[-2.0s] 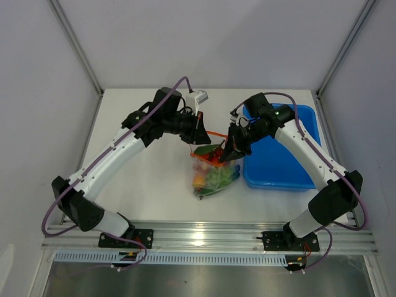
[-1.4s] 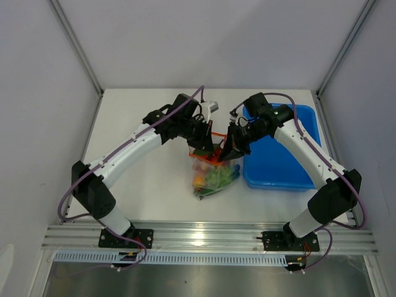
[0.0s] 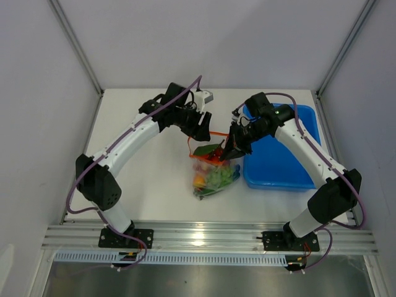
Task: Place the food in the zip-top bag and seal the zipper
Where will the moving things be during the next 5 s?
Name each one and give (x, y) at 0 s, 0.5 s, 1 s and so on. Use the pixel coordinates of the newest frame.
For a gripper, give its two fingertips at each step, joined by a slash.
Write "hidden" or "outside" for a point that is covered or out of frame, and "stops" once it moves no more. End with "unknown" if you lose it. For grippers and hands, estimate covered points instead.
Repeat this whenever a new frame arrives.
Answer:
robot's left gripper: (200, 132)/(210, 139) (207, 137)/(207, 137) (215, 142)/(215, 142) (217, 144)/(217, 144) (218, 148)/(221, 150) (217, 148)/(220, 151) (215, 148)/(215, 148) (215, 147)/(215, 147) (215, 150)/(215, 150) stops
robot's right gripper: (220, 160)/(220, 160) (219, 155)/(219, 155) (216, 148)/(216, 148) (218, 148)/(218, 148) (219, 147)/(219, 147) (219, 147)/(219, 147) (219, 141)/(224, 147) (232, 148)/(251, 156) (242, 146)/(253, 144) (240, 147)/(250, 143) (235, 150)/(243, 144)

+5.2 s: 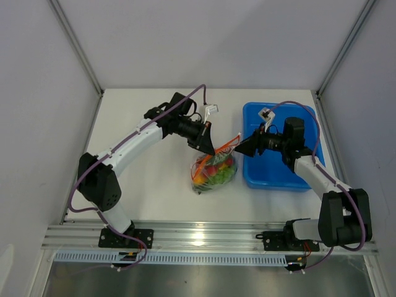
robot's left gripper: (215, 154)/(215, 154) (213, 155)/(213, 155) (213, 156)/(213, 156) (206, 144)/(218, 149) (223, 137)/(235, 147) (223, 146)/(232, 153) (227, 151)/(227, 151) (222, 153)/(222, 153) (223, 156)/(223, 156) (224, 157)/(224, 157) (222, 151)/(227, 155)
robot's right gripper: (234, 148)/(239, 143) (233, 147)/(237, 142) (229, 146)/(229, 146) (230, 147)/(230, 147) (231, 151)/(231, 151) (232, 152)/(232, 152) (231, 149)/(240, 145) (230, 150)/(239, 146) (230, 155)/(235, 152) (228, 154)/(228, 154) (227, 153)/(227, 153)

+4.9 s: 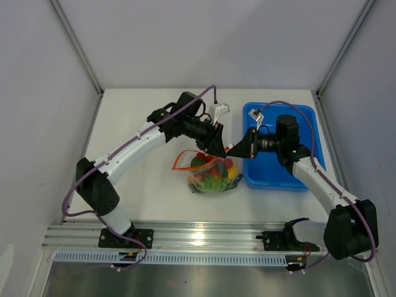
robot's left gripper: (222, 153)/(226, 156) (224, 146)/(229, 150) (228, 144)/(232, 146) (230, 145)/(231, 146) (230, 146)/(230, 146) (229, 148)/(229, 148) (226, 151)/(226, 151) (220, 156)/(220, 156) (220, 158)/(220, 158) (220, 158)/(220, 158) (219, 155)/(219, 155)

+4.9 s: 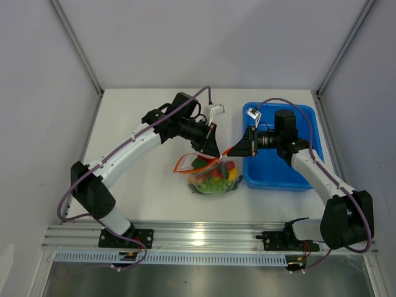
clear zip-top bag of food with orange zipper: (212, 174) (212, 171) (202, 173) (202, 177) (203, 179) (204, 179) (204, 178) (204, 175) (203, 171) stops
robot's left gripper: (219, 156)/(219, 156) (214, 153)/(214, 153) (201, 159)/(201, 159) (203, 162)/(203, 162) (205, 161)/(205, 161) (206, 159)/(206, 159) (205, 158)/(205, 158) (200, 157)/(200, 157) (188, 156)/(188, 156) (175, 163)/(175, 163) (165, 163)/(171, 165)
robot's right gripper: (228, 153)/(228, 153) (232, 148)/(232, 148) (236, 142)/(236, 142) (218, 144)/(219, 142) (212, 155)/(212, 154) (211, 160)/(211, 160) (212, 158)/(212, 158) (217, 155)/(217, 155) (222, 151)/(222, 151) stops

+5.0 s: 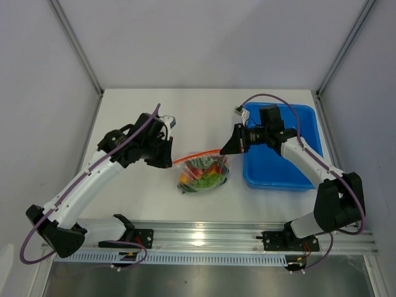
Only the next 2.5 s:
clear zip-top bag of food with orange zipper: (203, 171) (201, 165) (199, 156) (199, 150) stops
robot's left gripper: (167, 163)/(171, 164) (144, 148)/(168, 152) (138, 145)/(163, 148) (142, 152)/(166, 156) (150, 157)/(173, 160) (160, 163)/(182, 163)
robot's right gripper: (221, 152)/(221, 152) (213, 142)/(213, 142) (209, 128)/(209, 128) (208, 123)/(219, 127) (214, 118)/(232, 118) (213, 139)/(236, 134)

